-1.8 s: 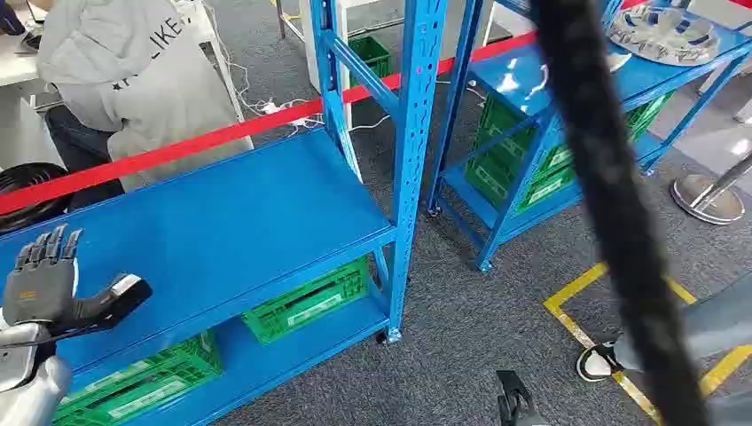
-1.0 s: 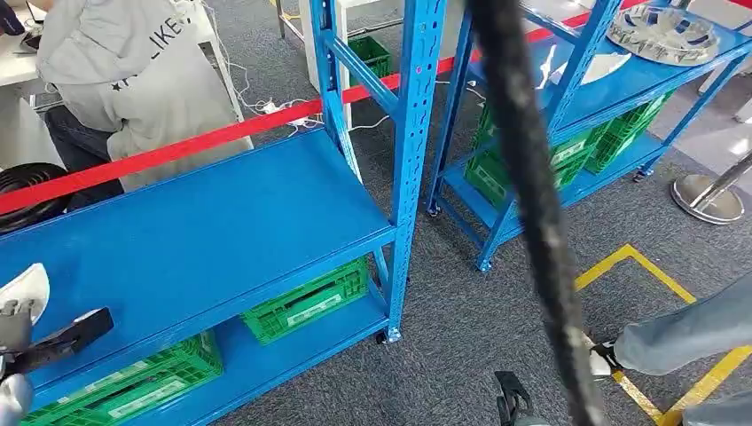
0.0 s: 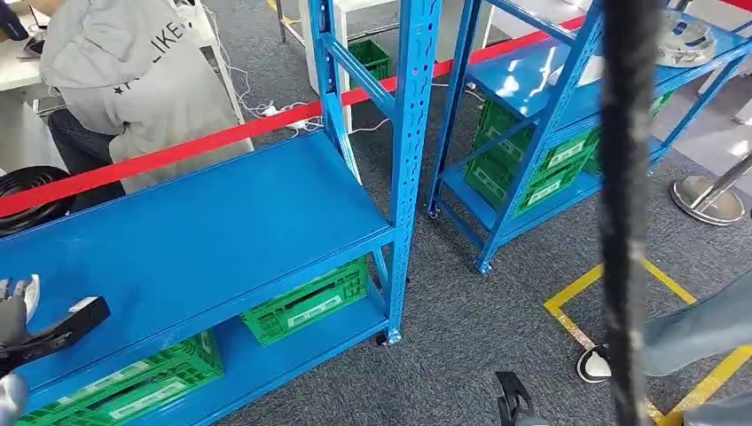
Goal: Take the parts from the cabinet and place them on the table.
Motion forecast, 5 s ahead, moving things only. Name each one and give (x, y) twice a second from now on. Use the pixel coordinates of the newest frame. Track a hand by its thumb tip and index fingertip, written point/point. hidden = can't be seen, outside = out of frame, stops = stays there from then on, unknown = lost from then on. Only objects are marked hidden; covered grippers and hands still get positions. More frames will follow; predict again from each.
white curved plastic part: (7, 306) (13, 310) (15, 313) (16, 316) (16, 321) (14, 320) (33, 280) (24, 182) (25, 133) (41, 135) (33, 155)
left robot hand: (40, 335)/(26, 281) (51, 331)/(39, 278) (53, 331)/(40, 273) (50, 332)/(36, 274) (39, 334)/(25, 302) (31, 333)/(19, 310) (57, 292)/(41, 270) (62, 192)/(37, 179) (56, 147)/(27, 137) (57, 157)/(30, 145) outside

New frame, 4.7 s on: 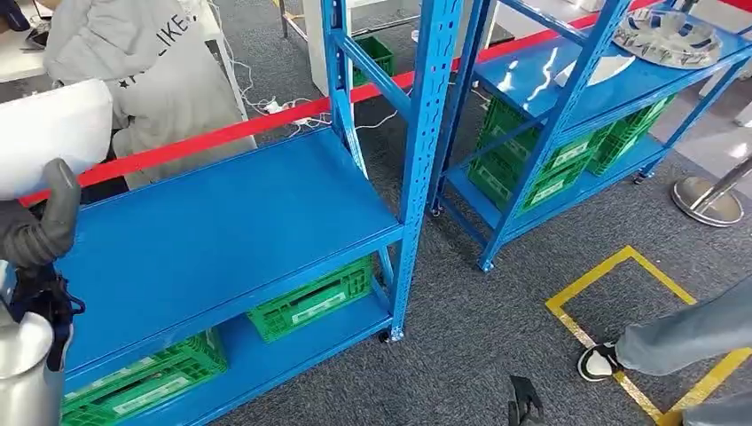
white curved plastic part: (45, 138) (25, 167) (6, 195) (13, 207) (10, 213) (4, 213) (2, 213) (2, 216) (2, 214) (2, 207) (2, 204)
hand of person in white shirt: outside outside (711, 189)/(703, 177) (677, 151)/(672, 137) (646, 123)/(642, 112) (616, 100)/(614, 90) (592, 78)/(591, 68) (571, 59)/(570, 49) (556, 51)/(555, 40) (535, 34)/(536, 25) (529, 27)/(529, 17)

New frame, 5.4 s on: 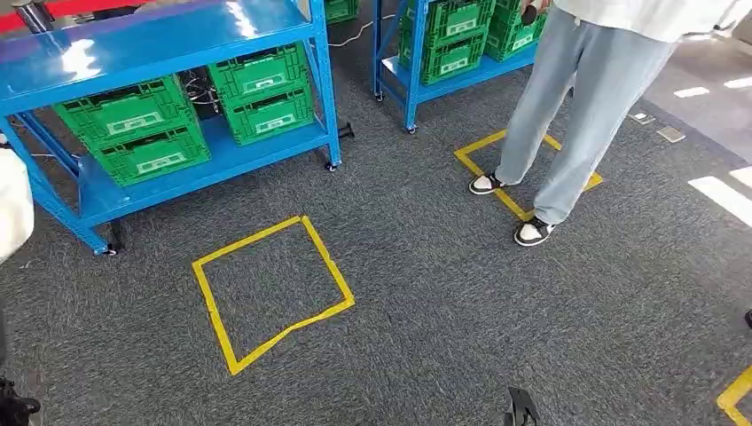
white curved plastic part: (4, 205) (1, 206) (0, 207) (0, 204) (1, 199) (1, 204) (2, 212) (4, 216) (8, 222) (3, 229) (1, 233)
hand of person in white shirt: (522, 15)/(523, 7) (505, 12)/(507, 4) (495, 9)/(496, 2) outside outside outside outside (107, 16)/(99, 9) (66, 25)/(56, 16) outside outside

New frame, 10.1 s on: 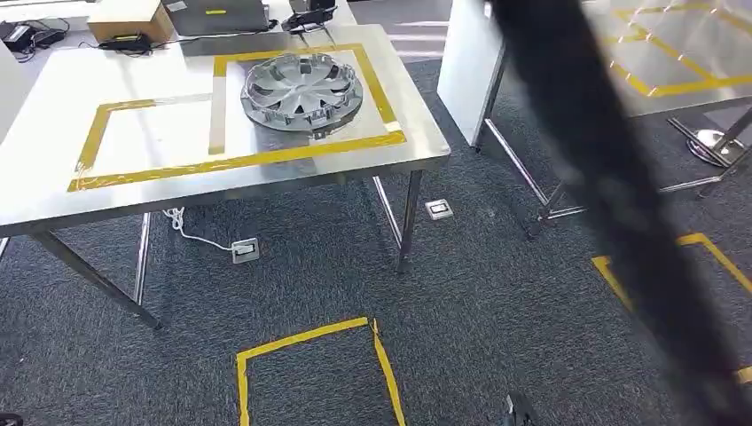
hand of person in dark shirt: outside outside outside outside outside outside outside (149, 9)/(137, 17) (148, 22)/(138, 31) (133, 34)/(126, 43) (141, 33)/(132, 40)

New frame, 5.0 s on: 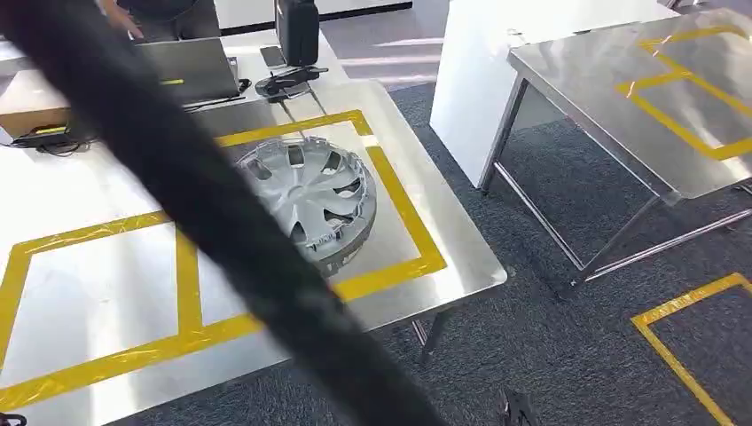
white curved plastic part: hidden (5, 235) (14, 230) (24, 250) (42, 265) (83, 282) (91, 285) (76, 280) (63, 264) (50, 247) (49, 224)
left robot hand: outside (2, 273)/(0, 235) (22, 263)/(7, 224) (44, 272)/(20, 238) (65, 275)/(40, 244) (117, 237)/(64, 185) (148, 210)/(88, 137) (165, 192)/(112, 95) (170, 196)/(119, 100) (175, 200)/(127, 104) (174, 201)/(126, 106)
hand of person in dark shirt: (141, 33)/(132, 40) outside outside outside (149, 51)/(139, 58) (117, 23)/(111, 30) (105, 29)/(100, 36) (106, 56)/(101, 65) (106, 39)/(101, 48) (106, 22)/(100, 30) outside

